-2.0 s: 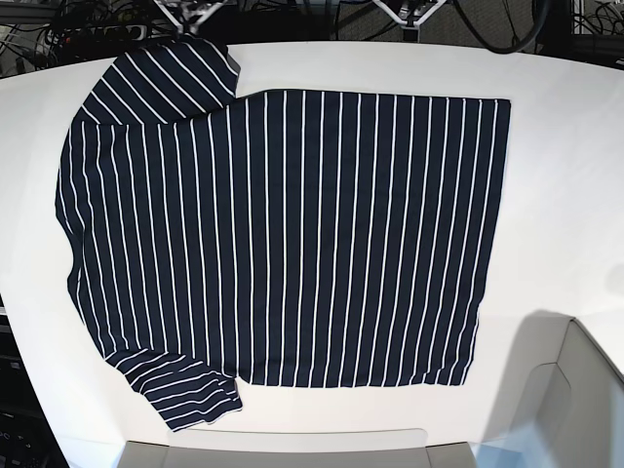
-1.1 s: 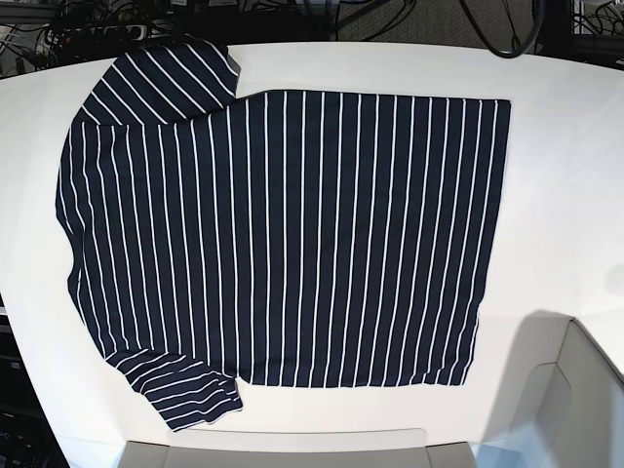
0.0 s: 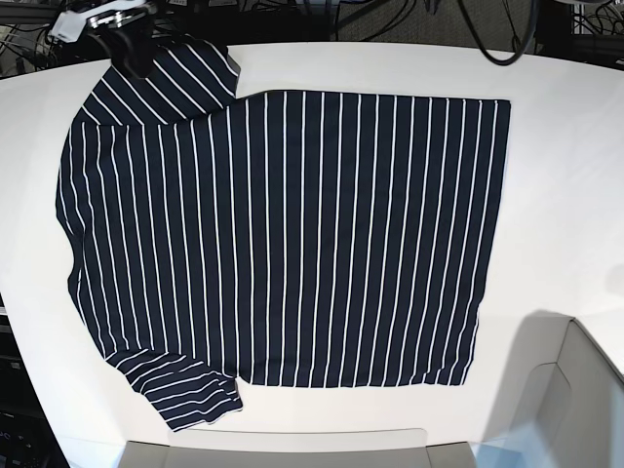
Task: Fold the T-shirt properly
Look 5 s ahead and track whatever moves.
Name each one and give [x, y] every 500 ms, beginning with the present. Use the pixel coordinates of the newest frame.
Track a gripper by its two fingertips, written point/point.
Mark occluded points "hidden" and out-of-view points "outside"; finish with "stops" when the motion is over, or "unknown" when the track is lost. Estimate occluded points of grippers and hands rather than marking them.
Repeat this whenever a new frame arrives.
navy striped T-shirt: [272, 234] [272, 234] [272, 234] [272, 234] [272, 234] [272, 234] [272, 234] [273, 230] [275, 223] [273, 238] [271, 254]
left gripper: [133, 77]/[145, 75] [95, 96]/[106, 93] [94, 95]/[105, 92] [149, 90]/[157, 86] [152, 98]/[160, 94] [147, 101]/[155, 97] [145, 101]/[153, 97] [135, 100]/[142, 96] [110, 104]/[118, 100] [104, 136]/[111, 132] [97, 169]/[104, 165]
right gripper: outside outside outside outside [489, 74]/[503, 70] [518, 107]/[530, 108] [504, 118]/[513, 119] [497, 116]/[504, 118] [502, 102]/[509, 104] [502, 146]/[508, 148] [501, 189]/[508, 192]

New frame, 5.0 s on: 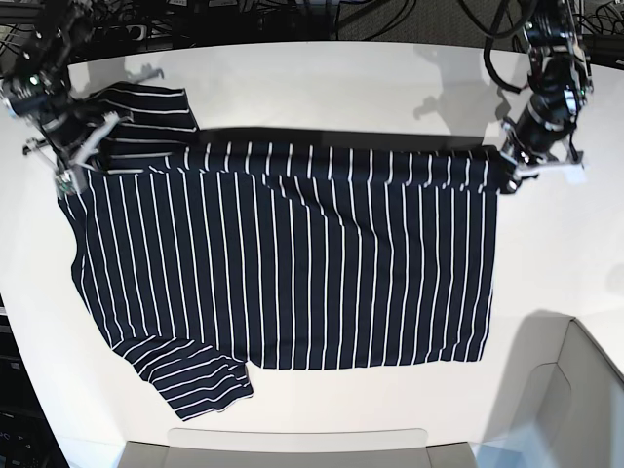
navy striped T-shirt: [271, 254] [278, 268] [283, 277] [286, 284] [287, 286] [287, 286] [287, 284] [291, 267] [300, 231] [308, 205] [309, 198]
left gripper: [97, 169]/[104, 165] [132, 209]/[138, 205] [130, 241]/[137, 237] [137, 276]/[143, 272] [140, 275]/[152, 265] [134, 258]/[144, 250] [133, 238]/[141, 232] [145, 207]/[152, 202] [143, 171]/[150, 166] [149, 161]/[155, 156] [148, 151]/[154, 146]
right gripper: [501, 189]/[508, 192] [513, 222]/[519, 226] [513, 256]/[519, 260] [508, 266]/[514, 270] [513, 263]/[520, 273] [495, 263]/[502, 270] [482, 257]/[489, 263] [491, 223]/[498, 227] [512, 159]/[520, 161] [513, 105]/[525, 110] [491, 134]/[501, 138]

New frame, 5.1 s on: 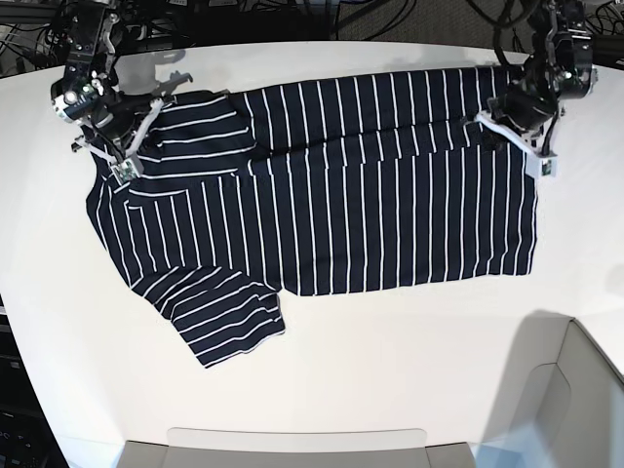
navy striped T-shirt: [308, 197] [288, 176] [288, 176] [289, 176] [292, 173] stops
left gripper: [147, 149]/[153, 144] [122, 121]/[130, 111] [86, 263]/[96, 250] [121, 270]/[129, 258] [125, 263]/[133, 251] [113, 270]/[121, 255] [114, 274]/[122, 259] [125, 276]/[133, 261] [144, 286]/[150, 270] [161, 285]/[166, 268] [163, 285]/[168, 268]
right gripper: [486, 143]/[495, 148] [481, 139]/[489, 144] [481, 139]/[489, 144] [476, 139]/[485, 144] [472, 145]/[481, 150] [469, 151]/[478, 156] [467, 150]/[476, 155] [468, 150]/[476, 155] [467, 150]/[476, 155] [472, 182]/[483, 190] [480, 223]/[490, 234]

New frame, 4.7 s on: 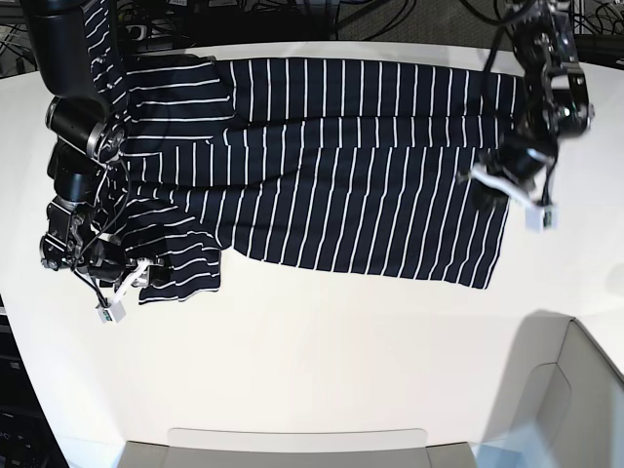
left gripper: [163, 285]/[168, 268] [164, 285]/[168, 269] [166, 285]/[170, 269] [171, 285]/[174, 271] [175, 285]/[179, 273] [178, 286]/[181, 274] [181, 285]/[183, 278] [179, 312]/[182, 305] [163, 315]/[167, 308] [147, 318]/[151, 311] [129, 276]/[134, 270]
right gripper: [476, 204]/[487, 214] [482, 236]/[492, 248] [488, 262]/[496, 275] [490, 263]/[498, 278] [491, 265]/[499, 280] [486, 266]/[492, 282] [465, 270]/[470, 282] [477, 267]/[481, 274] [487, 264]/[491, 270] [497, 261]/[501, 266] [511, 230]/[516, 236]

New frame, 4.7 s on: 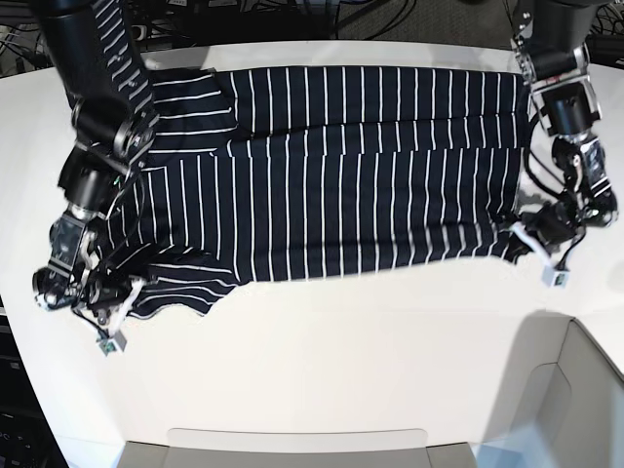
navy striped T-shirt: [293, 177] [292, 161] [291, 145] [291, 137] [291, 131] [289, 127] [288, 125] [288, 125] [288, 125] [291, 130] [306, 132]
left gripper: [139, 297]/[143, 291] [122, 262]/[127, 256] [105, 226]/[111, 221] [114, 196]/[120, 191] [101, 175]/[107, 171] [107, 144]/[114, 139] [103, 147]/[116, 136] [103, 148]/[118, 135] [115, 149]/[132, 135] stops
right gripper: [506, 246]/[511, 252] [515, 220]/[520, 226] [524, 194]/[528, 200] [522, 175]/[527, 181] [520, 163]/[526, 169] [518, 134]/[524, 139] [531, 113]/[540, 124] [543, 128]/[552, 141] [505, 113]/[512, 125] [506, 122]/[511, 130] [523, 128]/[528, 135]

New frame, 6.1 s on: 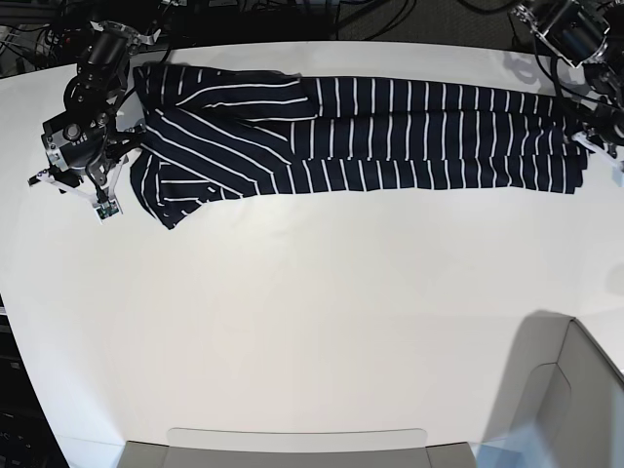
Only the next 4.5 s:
navy striped T-shirt: [345, 137] [360, 139] [345, 139] [332, 138] [328, 138] [326, 138] [326, 137] [326, 137] [326, 137] [343, 147]
left gripper: [118, 161]/[139, 143] [120, 158]/[144, 139] [121, 158]/[145, 138] [121, 158]/[145, 138] [123, 158]/[148, 138] [127, 158]/[151, 138] [153, 165]/[174, 142] [178, 159]/[189, 132] [194, 132]/[197, 113] [227, 152]/[229, 142]
right gripper: [568, 139]/[573, 146] [547, 161]/[552, 167] [483, 153]/[489, 159] [424, 140]/[430, 146] [397, 133]/[404, 142] [385, 128]/[394, 141] [431, 143]/[442, 156] [444, 137]/[454, 151] [439, 132]/[449, 144] [439, 132]/[449, 144]

